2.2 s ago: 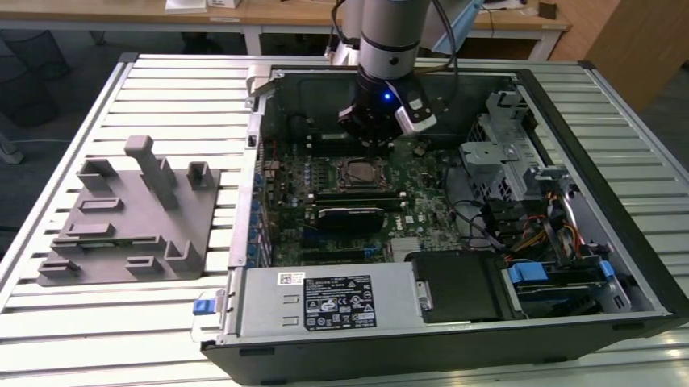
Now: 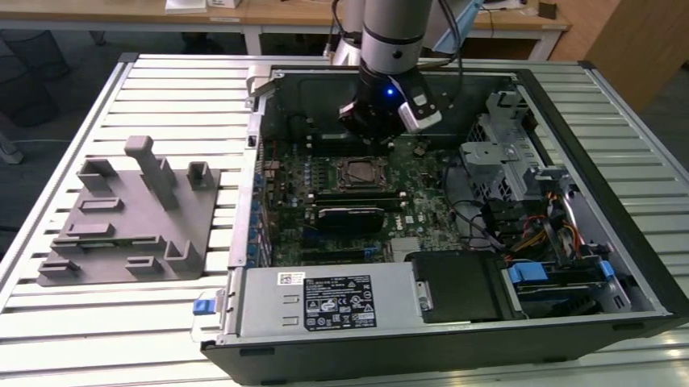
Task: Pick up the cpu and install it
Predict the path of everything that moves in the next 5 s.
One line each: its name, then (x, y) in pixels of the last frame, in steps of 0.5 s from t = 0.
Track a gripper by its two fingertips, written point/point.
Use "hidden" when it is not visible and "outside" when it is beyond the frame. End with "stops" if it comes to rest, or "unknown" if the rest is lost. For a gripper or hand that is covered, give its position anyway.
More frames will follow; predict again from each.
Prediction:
gripper: (372, 157)/(371, 157) (372, 162)/(372, 162) (373, 169)/(373, 169) (374, 167)/(373, 167) (374, 166)/(373, 166) (375, 173)/(374, 173) (375, 175)/(375, 175) (374, 175)/(374, 175) (375, 178)/(374, 178) (374, 180)/(373, 180) (368, 180)/(367, 180)

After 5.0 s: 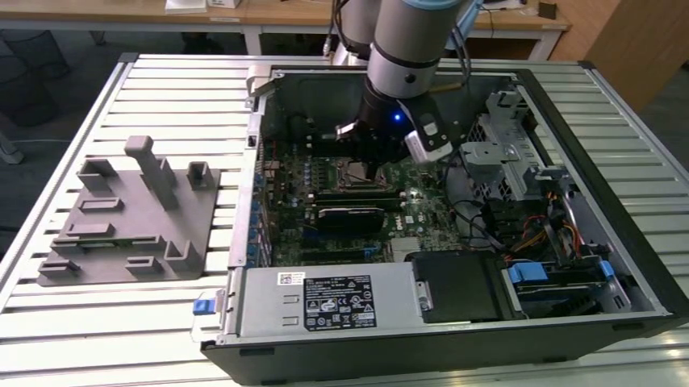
metal CPU socket retention lever: (376, 177) (374, 178) (371, 178) (369, 179) (368, 180) (367, 181) (366, 182) stops
gripper: (368, 180)/(367, 180) (365, 183)/(365, 183) (361, 183)/(361, 183) (358, 184)/(358, 184) (358, 186)/(358, 186) (355, 188)/(355, 188) (348, 188)/(348, 188) (347, 191)/(347, 191) stops

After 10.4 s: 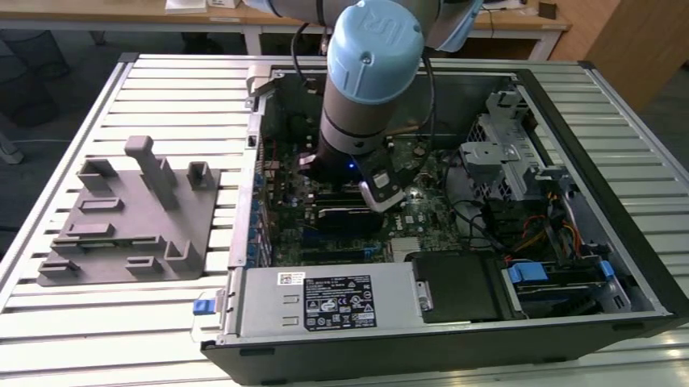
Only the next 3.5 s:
gripper: (336, 192)/(335, 192) (335, 192)/(335, 192) (334, 193)/(334, 193) (334, 191)/(334, 191) (335, 187)/(334, 187) (335, 183)/(334, 183) (335, 180)/(334, 180) (335, 177)/(334, 177)

